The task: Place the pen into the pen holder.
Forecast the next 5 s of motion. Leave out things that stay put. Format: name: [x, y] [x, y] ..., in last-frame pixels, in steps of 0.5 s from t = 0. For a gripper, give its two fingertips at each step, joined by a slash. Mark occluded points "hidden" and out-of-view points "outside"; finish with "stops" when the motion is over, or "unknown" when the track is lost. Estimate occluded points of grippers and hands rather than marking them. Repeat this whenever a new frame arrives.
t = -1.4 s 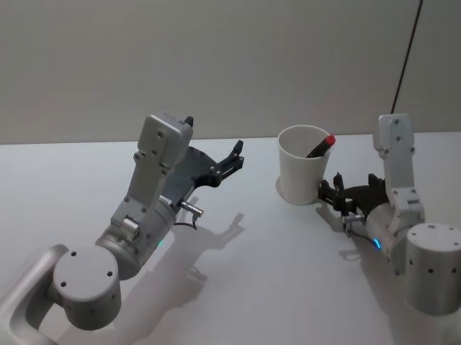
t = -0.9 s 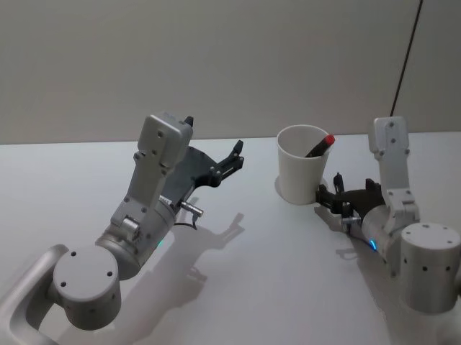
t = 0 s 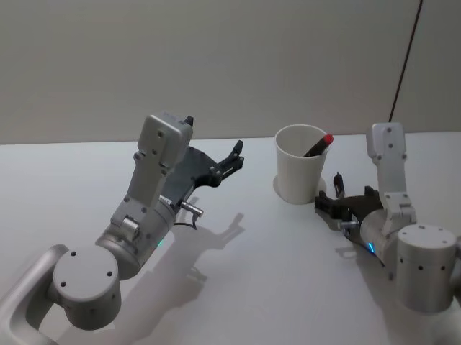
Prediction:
robot's right gripper: [321, 193]/[365, 187] [322, 194]/[363, 190] [324, 195]/[361, 191] [326, 193]/[359, 189] [333, 189]/[347, 187] [343, 188]/[344, 188] [344, 188]/[345, 188] [343, 179]/[344, 178] [343, 170]/[344, 170] [358, 164]/[360, 164] [369, 156]/[381, 153]

